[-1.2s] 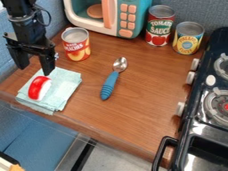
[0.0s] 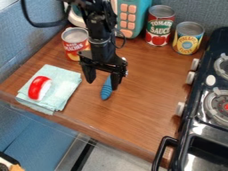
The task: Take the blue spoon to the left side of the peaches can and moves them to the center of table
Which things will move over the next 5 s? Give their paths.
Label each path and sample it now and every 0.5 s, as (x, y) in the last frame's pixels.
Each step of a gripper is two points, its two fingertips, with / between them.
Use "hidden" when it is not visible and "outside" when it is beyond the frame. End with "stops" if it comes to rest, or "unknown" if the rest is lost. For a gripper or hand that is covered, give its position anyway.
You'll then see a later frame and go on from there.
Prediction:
blue-handled spoon: (114, 79) (115, 79) (115, 79) (88, 62) (60, 45) (50, 41) (64, 47) (94, 53) (117, 61) (117, 65) (109, 67)
sliced peaches can: (76, 44) (76, 44) (76, 44) (76, 44) (76, 44) (76, 44) (88, 49) (114, 57) (137, 64) (146, 67) (146, 67)
black robot gripper: (90, 82)/(114, 89) (97, 86)/(115, 91) (103, 90)/(116, 93) (75, 72)/(87, 76) (46, 55)/(58, 58) (36, 50)/(48, 54) (50, 56)/(61, 60) (80, 62)/(92, 66) (103, 70)/(115, 74) (103, 74)/(115, 78) (95, 76)/(107, 80)

